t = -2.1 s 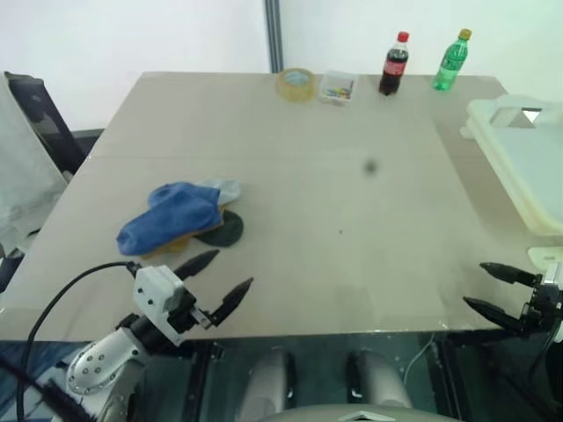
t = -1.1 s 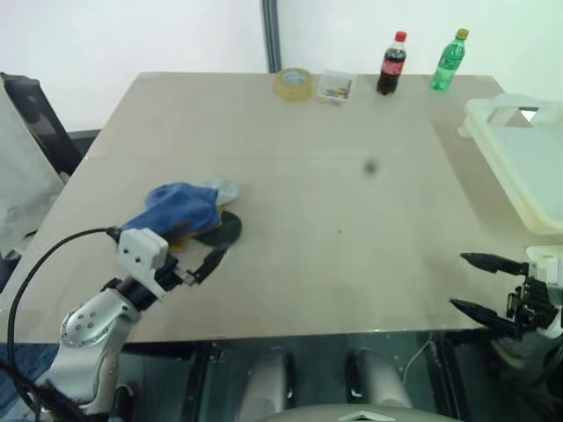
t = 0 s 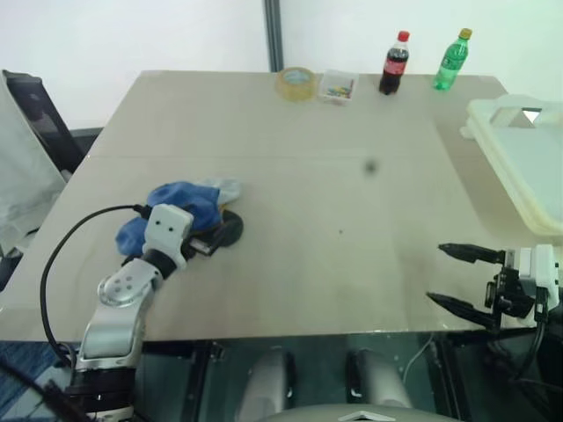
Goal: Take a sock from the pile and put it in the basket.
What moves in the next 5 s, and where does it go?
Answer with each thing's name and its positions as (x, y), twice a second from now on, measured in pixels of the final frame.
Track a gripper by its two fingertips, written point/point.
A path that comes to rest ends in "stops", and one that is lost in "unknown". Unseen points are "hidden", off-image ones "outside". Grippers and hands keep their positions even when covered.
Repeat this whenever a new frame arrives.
blue sock: (170, 222) (170, 222) (167, 218) (201, 220) (250, 221) (249, 219) (246, 218) (229, 210) (230, 209) (230, 209) (283, 210)
blue sock: (183, 203) (183, 203) (182, 199) (214, 200) (265, 206) (262, 204) (260, 204) (241, 196) (242, 195) (243, 195) (287, 199)
light grey sock: (195, 203) (195, 203) (195, 203) (198, 204) (194, 205) (194, 205) (189, 206) (178, 205) stops
mustard yellow sock: (181, 230) (181, 230) (181, 230) (181, 230) (181, 230) (181, 230) (178, 232) (168, 232) stops
dark grey sock: (203, 220) (203, 220) (203, 220) (206, 220) (203, 220) (203, 220) (201, 221) (189, 218) stops
left gripper: (193, 206)/(236, 222) (183, 204)/(225, 221) (195, 205)/(205, 207) (231, 217)/(238, 221) (279, 223)/(284, 227) (262, 209)/(289, 218) (254, 216)/(274, 227) (236, 207)/(254, 215) (241, 193)/(267, 203) (246, 200)/(254, 203) (319, 207)/(325, 210)
right gripper: (438, 246)/(426, 294) (440, 251)/(428, 298) (442, 258)/(429, 304) (442, 259)/(430, 305) (445, 260)/(430, 305) (449, 260)/(432, 304) (449, 259)/(432, 303) (448, 258)/(431, 302) (447, 263)/(429, 307) stops

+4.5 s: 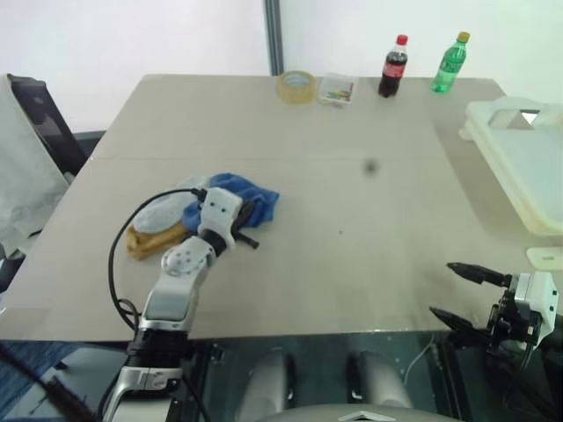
blue sock: (230, 209) (283, 210) (324, 224) (339, 234) (337, 240) (330, 239) (332, 251) (336, 265) (346, 254) stops
blue sock: (243, 195) (287, 199) (323, 210) (335, 215) (328, 216) (333, 217) stops
left gripper: (246, 200)/(254, 203) (319, 207)/(325, 210) (365, 234)/(369, 238) (379, 250)/(383, 254) (348, 211)/(366, 229) (295, 203)/(311, 216) (291, 236)/(306, 253) (293, 254)/(311, 273) (309, 246)/(328, 264) (294, 237)/(312, 253) (276, 192)/(292, 205)
right gripper: (447, 265)/(428, 308) (445, 263)/(428, 306) (447, 263)/(428, 304) (451, 258)/(430, 300) (419, 240)/(395, 267) (363, 255)/(357, 262) (375, 255)/(374, 259) (380, 269)/(378, 273) (385, 252)/(383, 256) (398, 239)/(382, 250) (358, 217)/(355, 220)

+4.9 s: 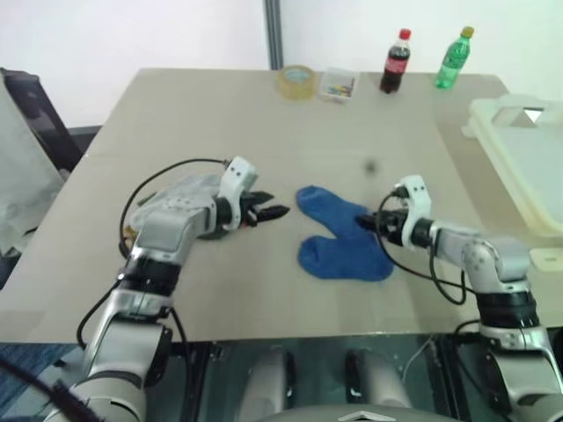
blue sock: (333, 214) (329, 212) (328, 212) (326, 210) (325, 199) (333, 218) (335, 230) (338, 241) (340, 248) (344, 249) (345, 248)
left gripper: (274, 196)/(289, 209) (287, 173)/(303, 186) (298, 177)/(312, 190) (300, 184)/(306, 189) (294, 188)/(297, 191) (299, 207)/(302, 211) (299, 219)/(302, 223) (299, 232)/(302, 236) (302, 238)/(305, 241) (304, 233)/(322, 244) (304, 231)/(328, 245)
right gripper: (358, 217)/(355, 221) (357, 215)/(354, 218) (356, 214)/(353, 217) (357, 212)/(354, 215) (359, 184)/(357, 188) (368, 200)/(367, 205) (372, 212)/(370, 216) (376, 225)/(374, 228) (379, 234)/(377, 237) (376, 221)/(364, 235) (378, 230)/(361, 246)

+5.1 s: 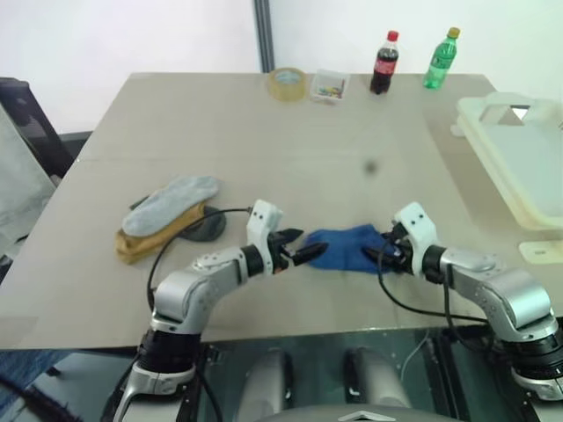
blue sock: (349, 253) (348, 253) (367, 252) (371, 252) (374, 253) (380, 259) (384, 264) stops
blue sock: (345, 248) (345, 250) (362, 247) (368, 247) (372, 249) (377, 253) (382, 259) stops
left gripper: (304, 231)/(328, 245) (311, 236)/(333, 244) (340, 224)/(343, 229) (361, 221)/(364, 223) (373, 218)/(376, 221) (379, 220)/(382, 223) (389, 225)/(391, 228) (391, 227)/(394, 230) stops
right gripper: (379, 234)/(362, 249) (377, 236)/(360, 251) (377, 236)/(361, 251) (376, 234)/(361, 250) (387, 231)/(369, 250) (414, 229)/(386, 254) (405, 227)/(374, 244) (418, 247)/(386, 261) (417, 247)/(388, 261) (406, 237)/(376, 250) (400, 241)/(372, 253)

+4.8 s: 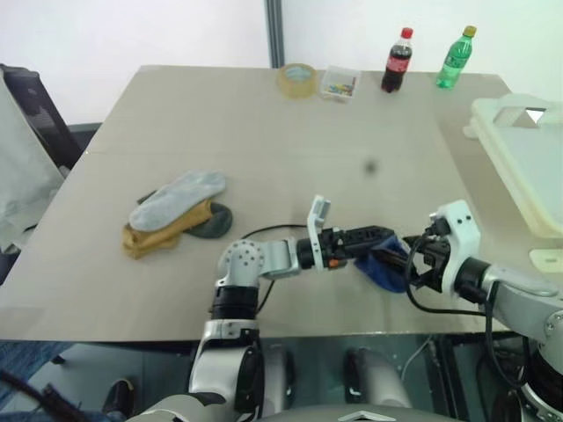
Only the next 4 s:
blue sock: (384, 265) (383, 263) (381, 262) (379, 261) (390, 258) (424, 218) (501, 176) (555, 185) hidden
blue sock: (383, 260) (381, 259) (379, 258) (377, 256) (388, 254) (423, 214) (500, 173) (554, 182) hidden
left gripper: (391, 229)/(394, 233) (391, 229)/(393, 233) (390, 229)/(392, 232) (389, 229)/(390, 233) (361, 220)/(373, 239) (360, 195)/(381, 233) (377, 171)/(400, 214) (374, 161)/(400, 202) (329, 170)/(355, 203)
right gripper: (402, 238)/(370, 251) (396, 246)/(374, 256) (389, 253)/(378, 260) (384, 259)/(381, 264) (398, 259)/(395, 263) (435, 221)/(432, 225) outside outside (444, 202)/(442, 206)

